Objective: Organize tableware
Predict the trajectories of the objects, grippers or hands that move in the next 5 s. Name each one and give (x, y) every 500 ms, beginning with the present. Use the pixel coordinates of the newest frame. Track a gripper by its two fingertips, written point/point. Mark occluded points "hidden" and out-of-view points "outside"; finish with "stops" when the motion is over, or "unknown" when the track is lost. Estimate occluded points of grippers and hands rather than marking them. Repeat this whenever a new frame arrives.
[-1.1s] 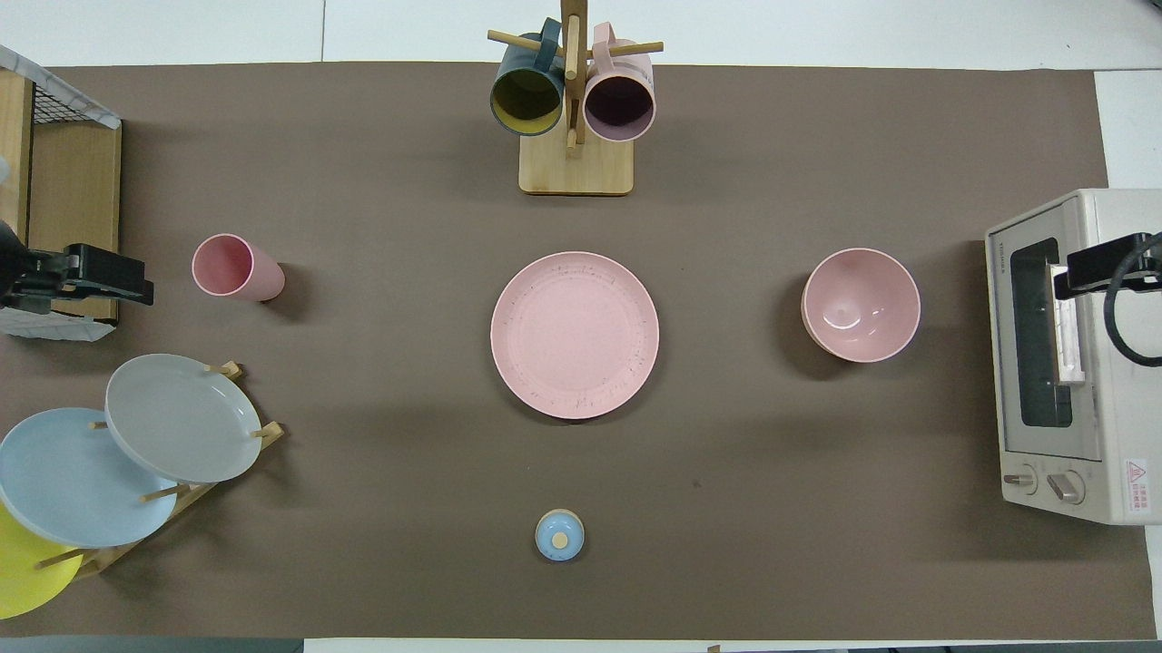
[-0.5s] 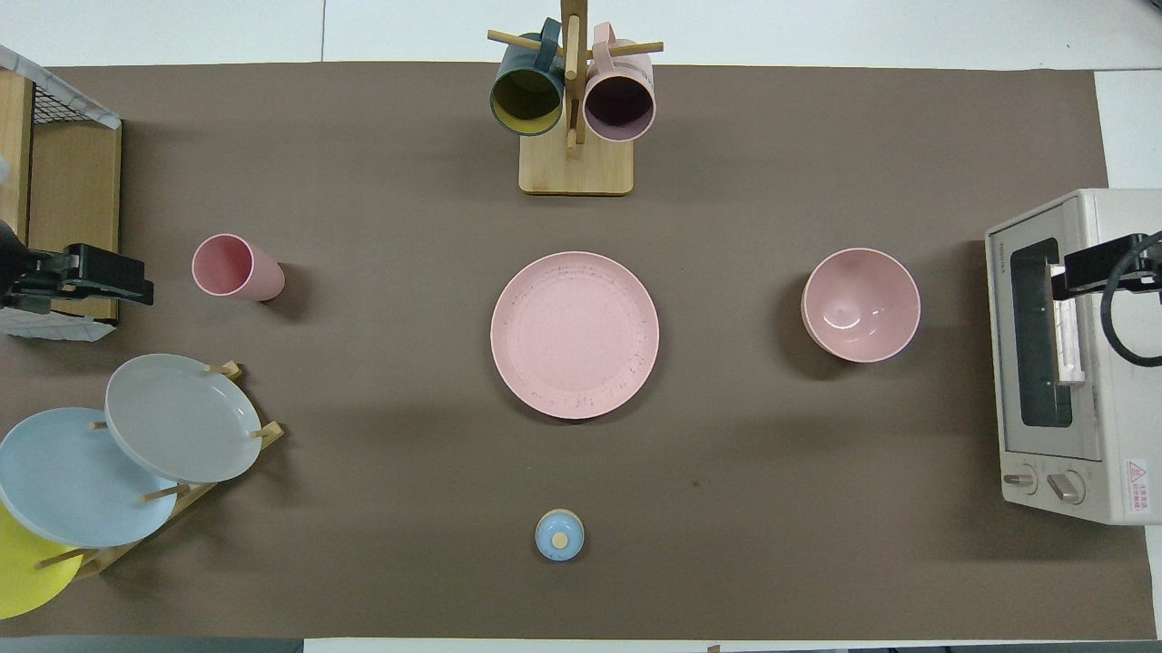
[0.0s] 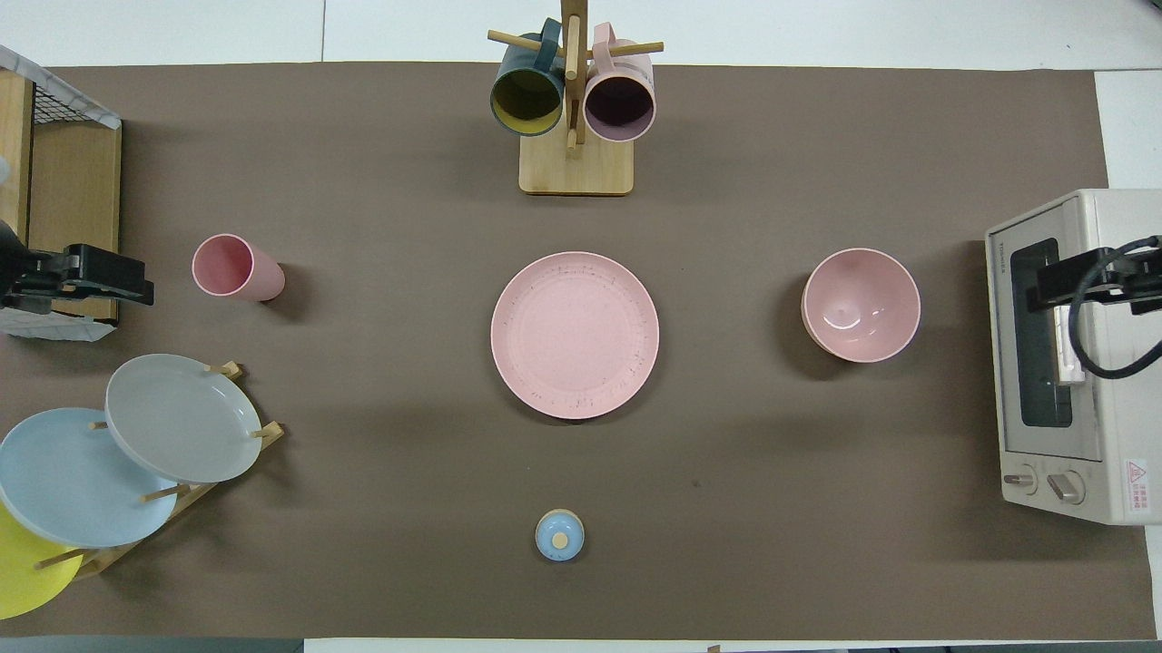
pink bowl: (861, 305) (861, 305) (861, 305) hidden (861, 305) hidden (653, 297) (581, 323) (574, 332) stops
robot's left gripper: (140, 292)/(43, 301) (139, 291)/(43, 301) (140, 291)/(43, 301) (140, 291)/(43, 301) (140, 291)/(43, 300) (160, 269)/(69, 278) (246, 241)/(173, 248) (268, 244)/(198, 253) (279, 260)/(213, 271) (269, 270)/(244, 275) (250, 259)/(246, 260)
robot's right gripper: (1091, 288)/(997, 289) (848, 284)/(772, 285) (818, 298)/(749, 298) (820, 318)/(765, 316) (805, 318)/(793, 319) (756, 284)/(752, 284) (595, 290)/(592, 289) (527, 338)/(524, 338) (523, 342)/(520, 342) (522, 331)/(515, 330) (548, 317)/(511, 315)

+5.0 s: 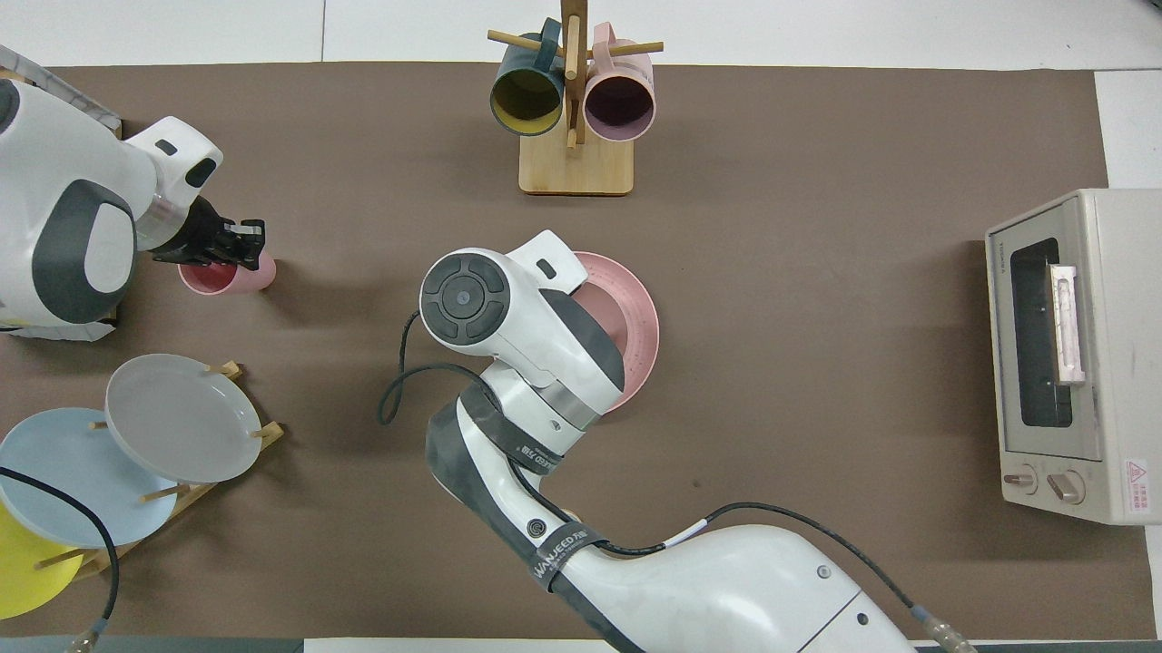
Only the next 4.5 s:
pink cup: (225, 263) (218, 243) (418, 269) (538, 298) (558, 314) (567, 325) stops
robot's left gripper: (251, 260)/(247, 260) (249, 235)/(244, 236) (494, 253)/(489, 254) (577, 287)/(573, 289) (586, 306)/(582, 308) (590, 310)/(587, 312) (613, 302)/(566, 324) (548, 254)/(477, 293) (258, 227)/(166, 260) (172, 293)/(76, 310)
robot's right gripper: (548, 318)/(511, 315) (637, 251)/(588, 244) (1017, 241)/(917, 231) (1095, 319)/(998, 313) (1121, 310)/(1022, 305) (1147, 311)/(1049, 308) outside/(1064, 308) outside/(1077, 303) outside/(1065, 304) outside/(1065, 304)

